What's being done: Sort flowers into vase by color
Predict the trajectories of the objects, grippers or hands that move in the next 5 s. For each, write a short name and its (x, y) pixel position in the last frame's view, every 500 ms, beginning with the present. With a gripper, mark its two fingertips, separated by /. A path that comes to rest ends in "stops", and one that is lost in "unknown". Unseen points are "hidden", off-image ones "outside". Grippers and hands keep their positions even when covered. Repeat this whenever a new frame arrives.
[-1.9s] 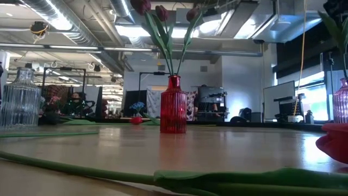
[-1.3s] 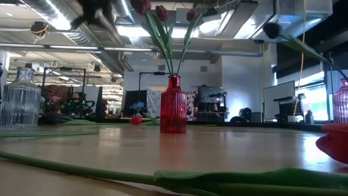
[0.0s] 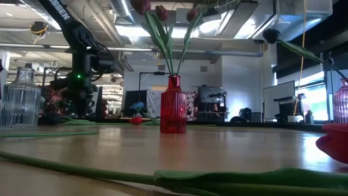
black tulip: (73, 121) (73, 121) (81, 90) (89, 59) hidden hidden hidden hidden hidden hidden hidden
robot's left gripper: (80, 116)/(82, 115) (72, 122)/(74, 121) (65, 124)/(66, 124) (97, 86)/(97, 86) outside outside outside outside outside outside outside

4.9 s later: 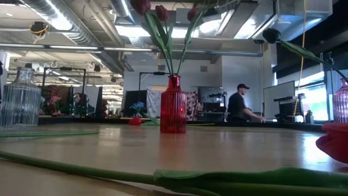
black tulip: hidden hidden hidden (330, 17) hidden (328, 14) (322, 14) (315, 17) (325, 25) (320, 21) (315, 23)
robot's right gripper: outside outside outside outside outside outside outside (301, 4)/(301, 4) (317, 23)/(317, 23) (309, 12)/(309, 12) (300, 13)/(300, 13)

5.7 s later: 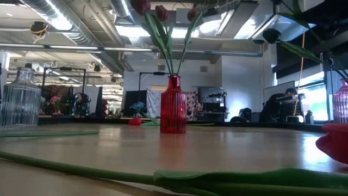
black tulip: (310, 30) (326, 39) (331, 43) stops
robot's left gripper: outside outside outside outside outside outside outside outside outside (109, 19)/(109, 19) outside
robot's right gripper: (295, 18)/(295, 18) (323, 14)/(320, 20) outside outside outside outside outside outside outside outside outside

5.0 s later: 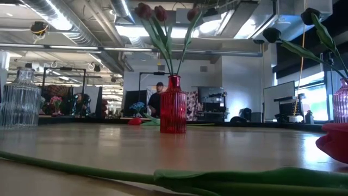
robot's right gripper: outside outside outside outside outside outside outside outside outside outside outside/(345, 20)

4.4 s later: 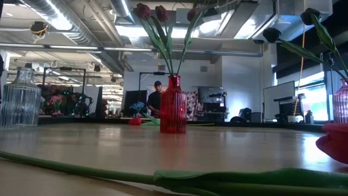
red tulip: (196, 181) (196, 181) (196, 181) (196, 181) (196, 182) (204, 179) (227, 162) (143, 78) (22, 5) (17, 8) hidden
robot's left gripper: outside outside outside outside (254, 82)/(272, 61) (242, 183)/outside (250, 155)/(269, 172) (248, 152)/(249, 153) outside outside outside
robot's right gripper: outside (346, 12)/(341, 16) outside outside outside outside outside outside outside outside outside

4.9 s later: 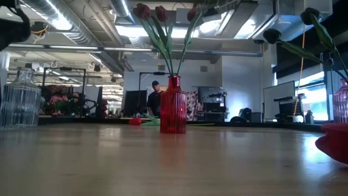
red tulip: hidden hidden (40, 13) (44, 20) (44, 32) (44, 44) stops
robot's left gripper: outside outside outside outside outside outside outside (155, 29)/(160, 25) (158, 78)/(166, 75) (148, 111)/(155, 110) (145, 124)/(149, 125)
robot's right gripper: outside outside outside outside outside outside outside outside outside outside/(297, 2) outside/(285, 8)

